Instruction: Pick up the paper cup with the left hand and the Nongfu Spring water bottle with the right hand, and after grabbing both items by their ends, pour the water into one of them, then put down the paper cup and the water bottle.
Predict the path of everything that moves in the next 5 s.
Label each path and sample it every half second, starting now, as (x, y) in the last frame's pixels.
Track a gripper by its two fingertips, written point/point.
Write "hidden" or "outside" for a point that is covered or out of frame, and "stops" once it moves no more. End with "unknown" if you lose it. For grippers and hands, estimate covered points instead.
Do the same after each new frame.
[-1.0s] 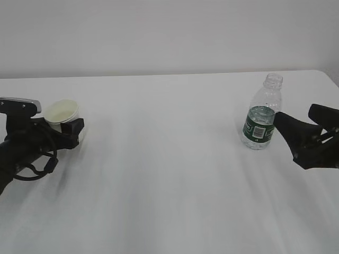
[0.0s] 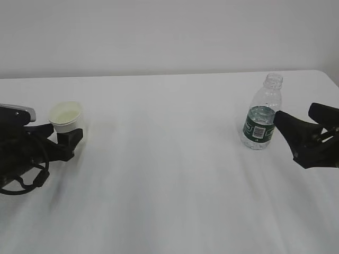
robot's left gripper: (51, 129)/(76, 132) (47, 151)/(72, 156) (41, 115)/(67, 122) (1, 53)/(33, 60) outside/(17, 39) outside/(6, 27) outside outside outside outside outside
robot's right gripper: (279, 119)/(309, 111) (269, 126)/(298, 114) (277, 83)/(308, 70) (282, 40)/(316, 28) (284, 45)/(318, 33) (286, 47)/(320, 35) (305, 34)/outside (336, 43)/outside outside outside outside

